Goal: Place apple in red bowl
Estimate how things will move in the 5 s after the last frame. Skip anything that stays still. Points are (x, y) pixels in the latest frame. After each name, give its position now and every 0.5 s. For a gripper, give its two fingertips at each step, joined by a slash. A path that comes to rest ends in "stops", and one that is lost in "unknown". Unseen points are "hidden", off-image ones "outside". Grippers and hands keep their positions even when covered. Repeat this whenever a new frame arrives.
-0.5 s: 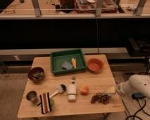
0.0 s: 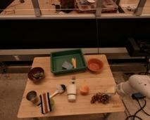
robot's right gripper: (118, 96)/(105, 92) (118, 96)/(105, 92) (118, 96)/(105, 92) (118, 96)/(105, 92) (117, 94)/(104, 90) (109, 85)/(96, 82) (104, 86)/(93, 82) (99, 86)/(87, 84) (96, 88)/(83, 86) (93, 89)/(81, 88) (92, 89)/(80, 88)

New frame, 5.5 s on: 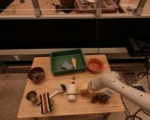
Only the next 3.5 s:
apple: (84, 90) (84, 90) (88, 88) (91, 85) (95, 77) (98, 65) (100, 59) (97, 63)
robot's right gripper: (91, 89)/(79, 88) (89, 89)/(80, 89) (87, 89)/(81, 89) (90, 88)/(85, 87) (96, 77)/(91, 76) (100, 65)/(95, 62) (103, 61)/(94, 55) (105, 63)/(95, 55)

